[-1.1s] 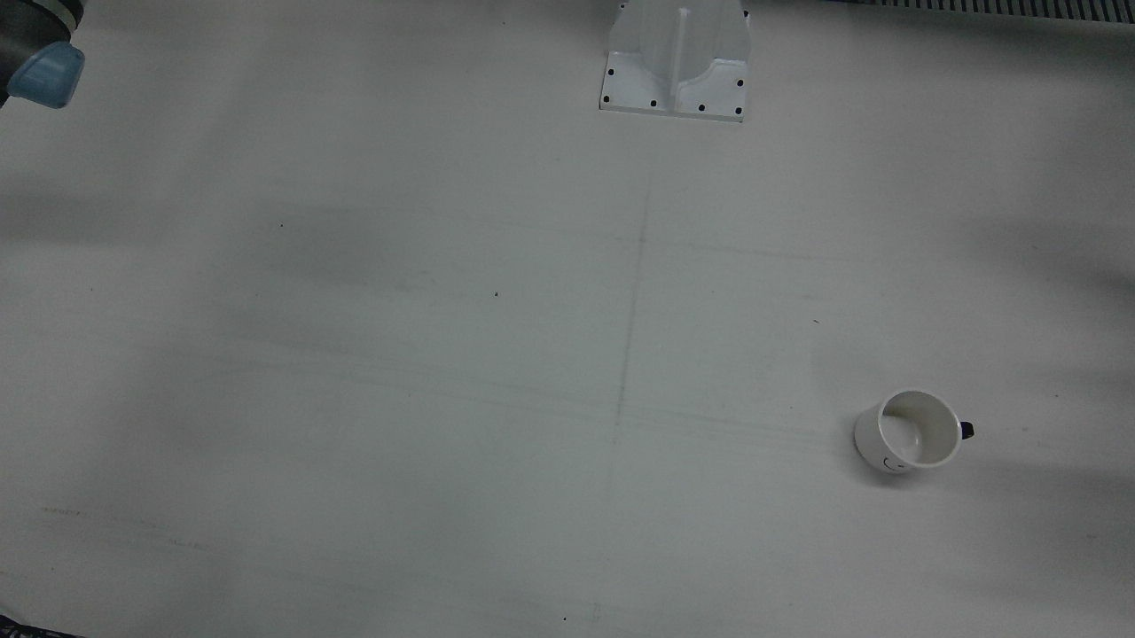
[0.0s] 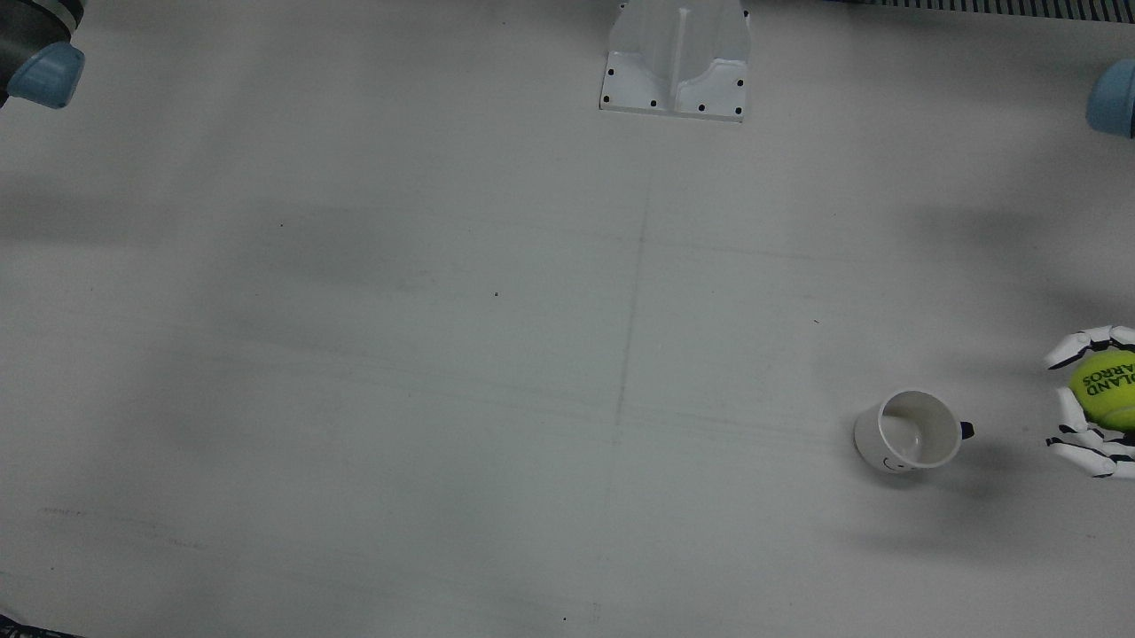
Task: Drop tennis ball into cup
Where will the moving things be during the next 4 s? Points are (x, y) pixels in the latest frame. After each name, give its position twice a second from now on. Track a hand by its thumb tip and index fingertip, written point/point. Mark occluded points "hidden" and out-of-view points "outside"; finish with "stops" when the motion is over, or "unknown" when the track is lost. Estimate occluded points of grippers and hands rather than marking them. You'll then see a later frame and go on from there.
yellow tennis ball: (1112, 390) (1034, 404) (981, 403) (941, 392) (961, 403) (996, 420) (968, 425) (938, 431) (908, 436)
white five-fingered robot hand: (1048, 363)/(1050, 445) (978, 379)/(968, 466) (933, 377)/(911, 474) (903, 366)/(869, 475) (923, 378)/(891, 496) (955, 396)/(930, 522) outside outside outside

